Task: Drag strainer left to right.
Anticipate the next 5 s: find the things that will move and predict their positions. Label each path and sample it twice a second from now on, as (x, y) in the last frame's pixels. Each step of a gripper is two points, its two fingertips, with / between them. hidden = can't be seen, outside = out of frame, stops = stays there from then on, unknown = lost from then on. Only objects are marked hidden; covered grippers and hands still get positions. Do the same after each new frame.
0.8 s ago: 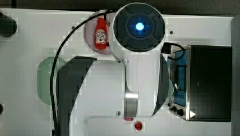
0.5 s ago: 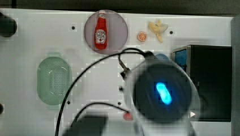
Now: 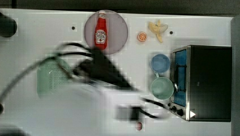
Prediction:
green oval strainer: (54, 81) (54, 81) (54, 81) (54, 81) (55, 81) (56, 81) (65, 80) (79, 82) (95, 81) (114, 81) (121, 81)
gripper: (116, 95)/(95, 70) (59, 95)/(45, 78) (45, 94)/(38, 76) (51, 87)/(50, 70) (67, 91)/(66, 76) (68, 85)/(67, 70) (75, 85)/(76, 70) (91, 92)/(93, 77) (104, 88)/(105, 73) (122, 89)/(124, 75) (129, 86)/(130, 71)

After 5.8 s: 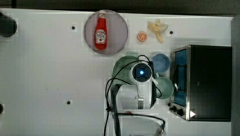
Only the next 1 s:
gripper: (138, 86)/(137, 71) (141, 75)/(133, 57) (141, 82)/(127, 57)

